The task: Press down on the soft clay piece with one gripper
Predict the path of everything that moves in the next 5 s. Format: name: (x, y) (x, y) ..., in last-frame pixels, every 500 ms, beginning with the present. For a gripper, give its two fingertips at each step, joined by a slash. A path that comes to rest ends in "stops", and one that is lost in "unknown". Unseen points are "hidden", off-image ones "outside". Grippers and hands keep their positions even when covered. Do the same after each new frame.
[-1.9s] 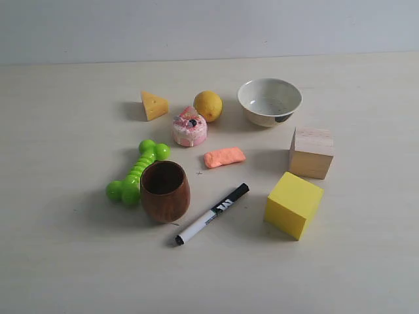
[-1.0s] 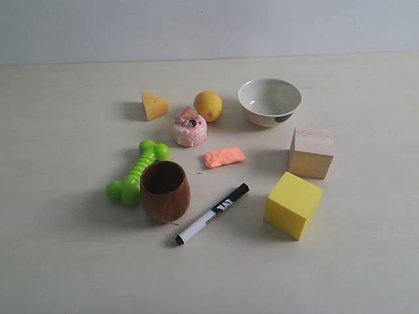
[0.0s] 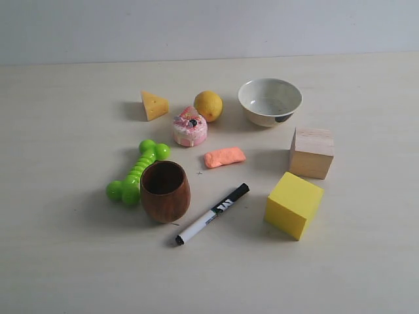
robot's right gripper: outside outside outside (339, 93)/(340, 93) (323, 65)/(324, 65) (245, 97)/(246, 97) (227, 106)/(228, 106) (225, 120)/(226, 120) (225, 143)/(226, 142) (223, 153)/(224, 153) (222, 157)/(223, 157)

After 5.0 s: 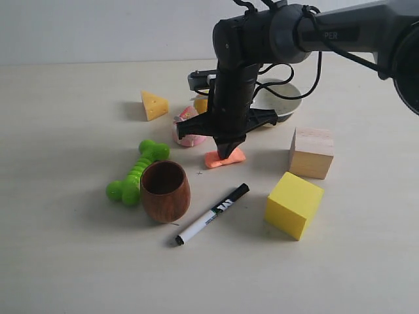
robot's right gripper: (222, 157)/(223, 157) (223, 163)/(224, 163) (223, 167)/(224, 167) (223, 167)/(224, 167) (223, 168)/(224, 168) (222, 165)/(223, 165) (221, 162)/(222, 161) (220, 159)/(221, 159) (220, 156)/(220, 155) (219, 112)/(220, 112) (234, 76)/(236, 76)

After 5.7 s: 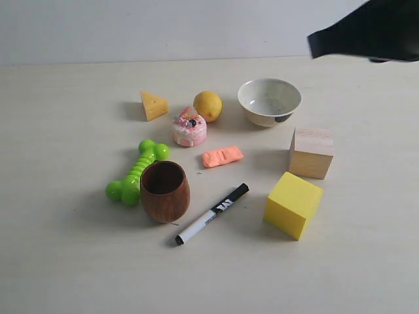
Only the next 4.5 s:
robot's right gripper: (352, 40)/(354, 40) outside outside outside outside outside stops

